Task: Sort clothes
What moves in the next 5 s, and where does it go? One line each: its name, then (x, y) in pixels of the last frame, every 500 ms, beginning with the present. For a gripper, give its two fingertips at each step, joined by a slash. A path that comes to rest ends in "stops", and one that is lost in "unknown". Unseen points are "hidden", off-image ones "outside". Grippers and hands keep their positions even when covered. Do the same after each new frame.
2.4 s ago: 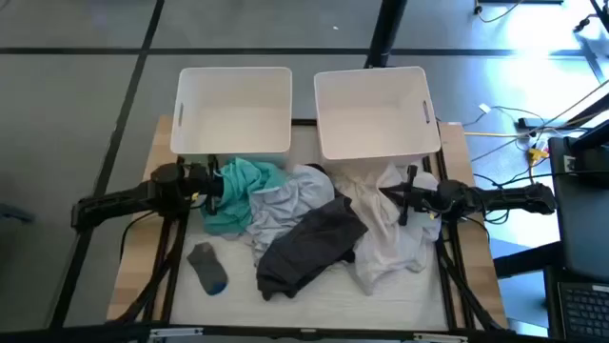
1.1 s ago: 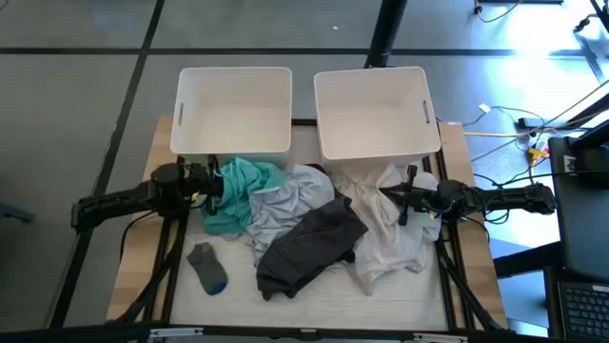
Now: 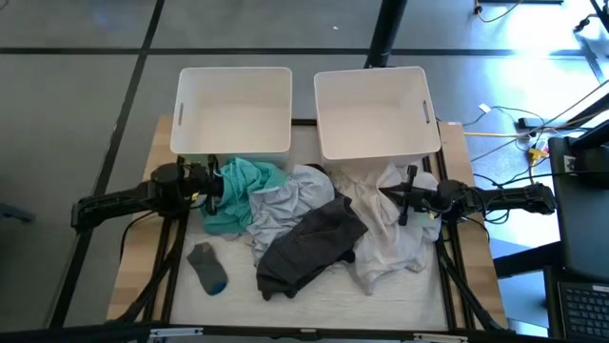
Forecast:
turquoise garment: (240, 192) (239, 189) (235, 189) (236, 189) (239, 195) (241, 200) (242, 201) (242, 202) (244, 201) (247, 189) (251, 168)
robot's left gripper: (241, 182)/(241, 183) (237, 175)/(237, 176) (227, 172)/(227, 173) (226, 159)/(226, 166) (246, 162)/(246, 173) (229, 180)/(232, 189) (243, 179)/(247, 190) (256, 186)/(259, 196) (264, 193)/(264, 194) (273, 180)/(273, 180) (266, 152)/(266, 153)

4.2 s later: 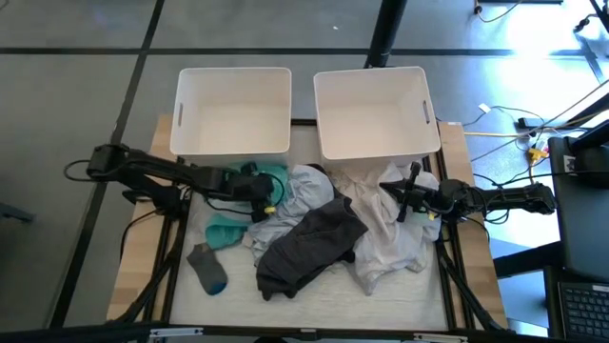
turquoise garment: (245, 201) (249, 180) (252, 159) (240, 126) (222, 90) (248, 108) (254, 125) stops
robot's left gripper: (271, 192)/(271, 193) (271, 171)/(271, 171) (257, 131)/(258, 131) (197, 55)/(198, 55) (176, 17)/(177, 18) (234, 59)/(235, 60) (243, 106)/(244, 107) (238, 102)/(245, 109) (251, 124)/(257, 133) (244, 173)/(251, 182) (216, 186)/(227, 193)

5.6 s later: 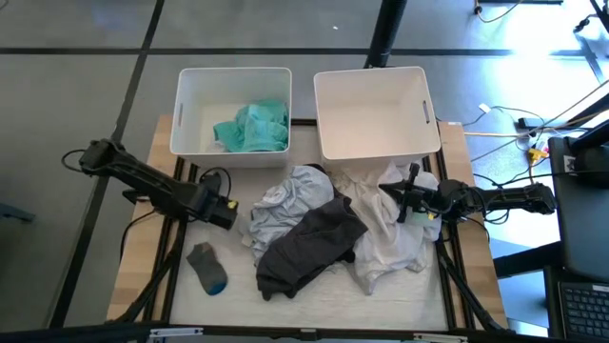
gray sock with blue toe: (211, 190) (214, 188) hidden hidden hidden (224, 106) (209, 92) hidden (214, 146) stops
robot's left gripper: (209, 197)/(221, 201) (210, 190)/(221, 194) (212, 193)/(221, 199) (224, 200)/(224, 200) (245, 182)/(245, 182) (219, 118)/(220, 119) (207, 108)/(213, 111) (229, 143)/(238, 151) (237, 191)/(243, 201) (223, 237)/(229, 246) (210, 251)/(215, 260)

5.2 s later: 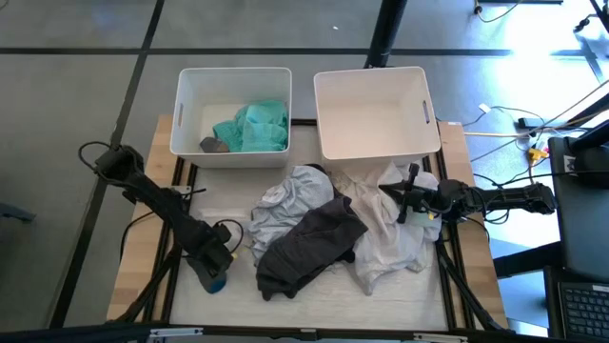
gray sock with blue toe: (207, 269) (217, 244) (227, 219) (228, 183) (223, 140) hidden hidden (215, 144) stops
robot's left gripper: (207, 249)/(212, 257) (212, 254)/(212, 255) (242, 240)/(243, 241) (254, 159)/(254, 159) (227, 102)/(229, 103) (244, 117)/(253, 127) (274, 167)/(278, 179) (295, 204)/(297, 218) (292, 223)/(295, 237) (278, 226)/(282, 239) (286, 233)/(289, 247)
robot's right gripper: (379, 188)/(379, 187) (379, 188)/(379, 187) (379, 187)/(379, 186) (379, 187)/(379, 186) (379, 187)/(379, 187) (379, 187)/(379, 187) (379, 187)/(379, 187) (379, 196)/(379, 196) (384, 216)/(381, 205) (361, 229)/(353, 212) (350, 234)/(342, 219)

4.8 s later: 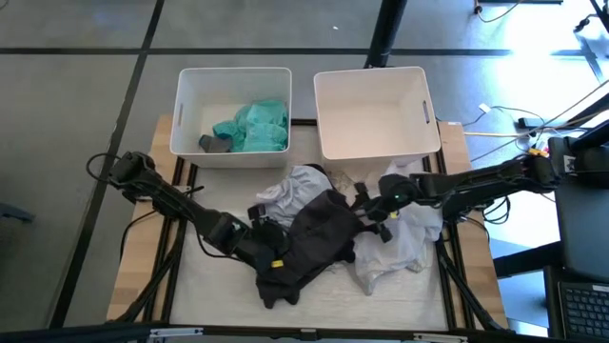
dark gray garment: (307, 247) (307, 247) (308, 248) (307, 242) (295, 218) (282, 187) (269, 136) (246, 99) (229, 80) (240, 114) (240, 121)
pale blue shirt: (290, 204) (290, 204) (290, 204) (289, 202) hidden hidden (262, 195) stops
robot's left gripper: (281, 228)/(284, 241) (293, 235)/(297, 247) (304, 238)/(306, 247) (308, 231)/(308, 232) (306, 197)/(306, 198) (285, 137)/(286, 139) (241, 63)/(243, 64) outside (209, 1)/(211, 2) (230, 74)/(231, 75) (239, 119)/(241, 120)
robot's right gripper: (352, 233)/(344, 217) (349, 233)/(341, 217) (349, 232)/(341, 216) (365, 217)/(359, 201) (373, 195)/(372, 178) (371, 194)/(370, 177) (369, 194)/(368, 178) (368, 192)/(367, 175) (367, 193)/(367, 176) (365, 196)/(364, 180) (363, 198)/(362, 182)

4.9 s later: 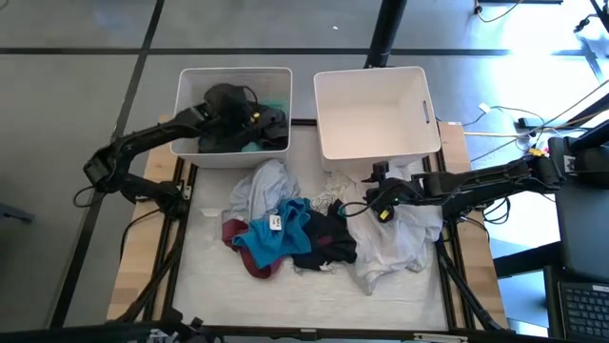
bright blue garment with tag: (276, 233) (276, 233) (276, 233) (276, 233) (276, 233) (278, 232) (285, 222) (286, 207) (269, 167) (253, 128) (243, 105)
maroon garment: (253, 248) (253, 248) (253, 248) (253, 248) (253, 248) (253, 246) (253, 240) (254, 236) stops
robot's left gripper: (239, 115)/(241, 116) (237, 111)/(245, 116) (264, 117)/(269, 125) (279, 186)/(279, 197) (277, 226)/(276, 236) (273, 233)/(272, 244) (272, 221)/(271, 229) (280, 206)/(281, 208) (285, 172)/(285, 175) (256, 105)/(257, 107) (230, 87)/(233, 89)

